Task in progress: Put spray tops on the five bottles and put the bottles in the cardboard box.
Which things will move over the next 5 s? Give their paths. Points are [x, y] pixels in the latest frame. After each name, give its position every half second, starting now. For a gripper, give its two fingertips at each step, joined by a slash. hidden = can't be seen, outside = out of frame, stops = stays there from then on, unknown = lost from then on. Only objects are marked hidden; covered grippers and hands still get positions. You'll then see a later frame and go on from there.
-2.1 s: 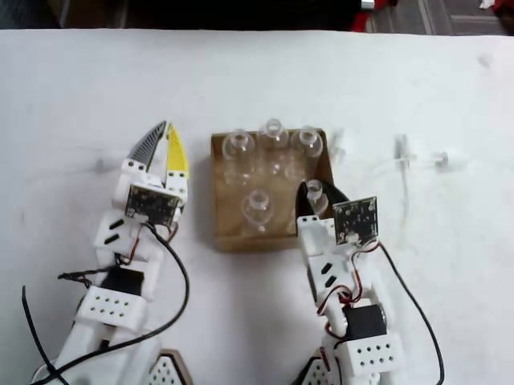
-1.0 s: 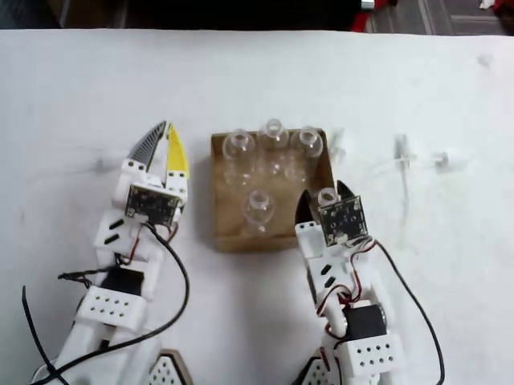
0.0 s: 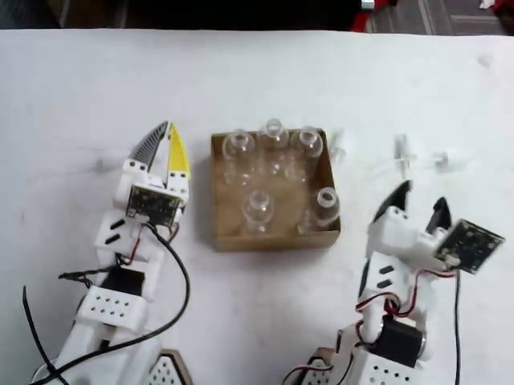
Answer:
left gripper: [167, 121]/[173, 123] [167, 121]/[173, 123] [167, 121]/[173, 123] [134, 102]/[146, 104] [120, 103]/[133, 110] [133, 135]/[140, 152] [136, 138]/[142, 157] [139, 140]/[144, 161] [141, 143]/[145, 164] [141, 143]/[145, 165] [142, 152]/[145, 171]
right gripper: [410, 180]/[443, 197] [415, 179]/[436, 190] [411, 167]/[434, 176] [409, 169]/[431, 177] stops

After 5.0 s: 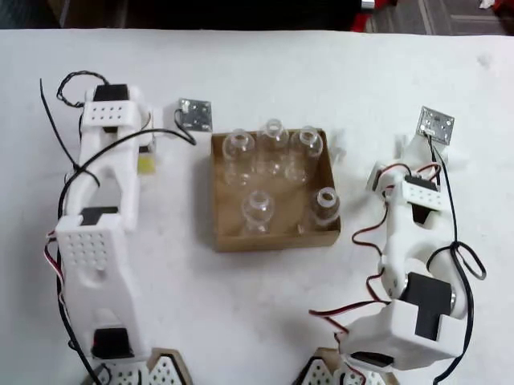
white spray top with tube: hidden hidden hidden hidden hidden [92, 22] [75, 31] [75, 100] [113, 80] [152, 37] [173, 64]
left gripper: [142, 152]/[145, 171] [148, 154]/[152, 170] [146, 135]/[151, 151] [139, 86]/[155, 98] [117, 41]/[145, 47] [85, 7]/[120, 9] [56, 4]/[96, 7] [57, 79]/[97, 82] [100, 63]/[133, 64] [140, 29]/[169, 24] [161, 51]/[187, 49]

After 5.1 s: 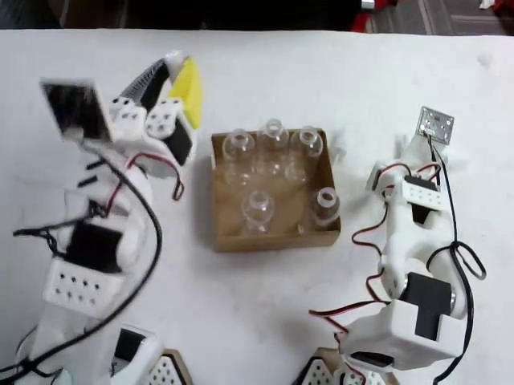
white spray top with tube: [176, 72] [207, 47] [222, 46] [239, 64] [239, 71] [234, 96] [232, 114] [231, 127] [231, 127] [232, 128] [234, 137]
left gripper: [165, 59]/[190, 57] [196, 35]/[223, 36] [210, 31]/[237, 34] [230, 46]/[254, 50] [230, 53]/[254, 57] [225, 79]/[247, 83] [224, 98]/[244, 102] [223, 111]/[243, 115] [224, 111]/[243, 115] [223, 112]/[243, 116] [220, 114]/[241, 119]

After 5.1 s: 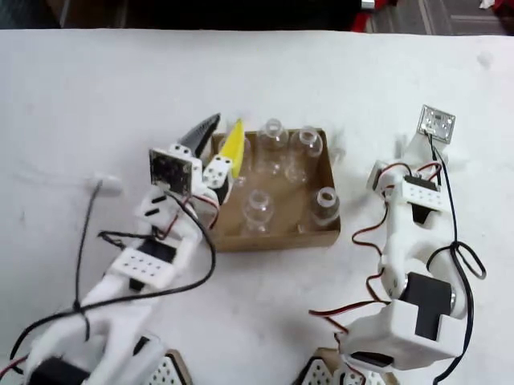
white spray top with tube: [92, 181] hidden [92, 181] [92, 181] [92, 181] [92, 181] hidden hidden hidden [179, 117] [222, 59]
left gripper: [219, 114]/[240, 120] [118, 113]/[141, 110] [53, 113]/[77, 110] [63, 135]/[79, 145] [95, 162]/[103, 183] [105, 173]/[111, 192] [107, 174]/[111, 191] [107, 155]/[115, 169] [128, 113]/[149, 120] [170, 111]/[198, 113] [211, 50]/[240, 51]

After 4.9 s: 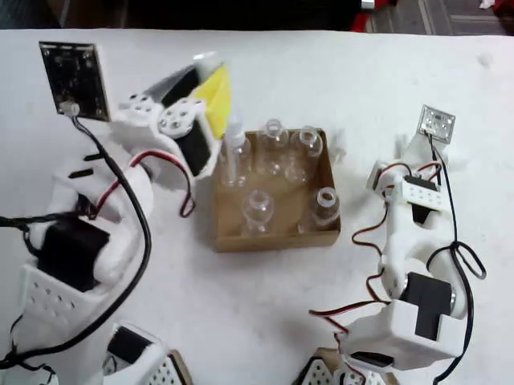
white spray top with tube: [207, 74] [263, 33] [276, 40] [270, 41] [268, 39] [267, 40] [271, 50] [277, 68] [278, 85] [275, 98] [273, 115]
left gripper: [195, 65]/[225, 65] [253, 23]/[281, 25] [267, 29]/[292, 30] [260, 30]/[284, 31] [258, 28]/[283, 30] [257, 29]/[282, 31] [261, 38]/[284, 40] [269, 56]/[290, 57] [270, 72]/[290, 75] [268, 85]/[288, 89] [269, 91]/[295, 98]

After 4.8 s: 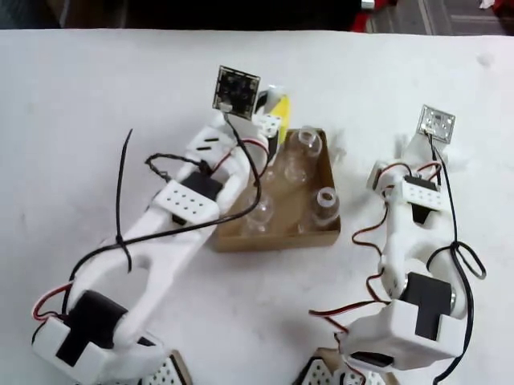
white spray top with tube: [274, 104] [272, 131] hidden [272, 131] stops
left gripper: [267, 91]/[287, 95] [271, 91]/[308, 103] [251, 74]/[290, 83] [168, 89]/[214, 88] [157, 123]/[198, 120] [151, 143]/[188, 140] [151, 142]/[189, 139] [151, 139]/[189, 137] stops
right gripper: [408, 170]/[429, 176] [408, 170]/[429, 176] [408, 170]/[429, 176] [408, 170]/[429, 177] [409, 170]/[429, 177] [410, 170]/[431, 178] [421, 163]/[440, 175] [442, 149]/[462, 163] [462, 140]/[479, 158] [466, 152]/[481, 173] [463, 157]/[478, 180]

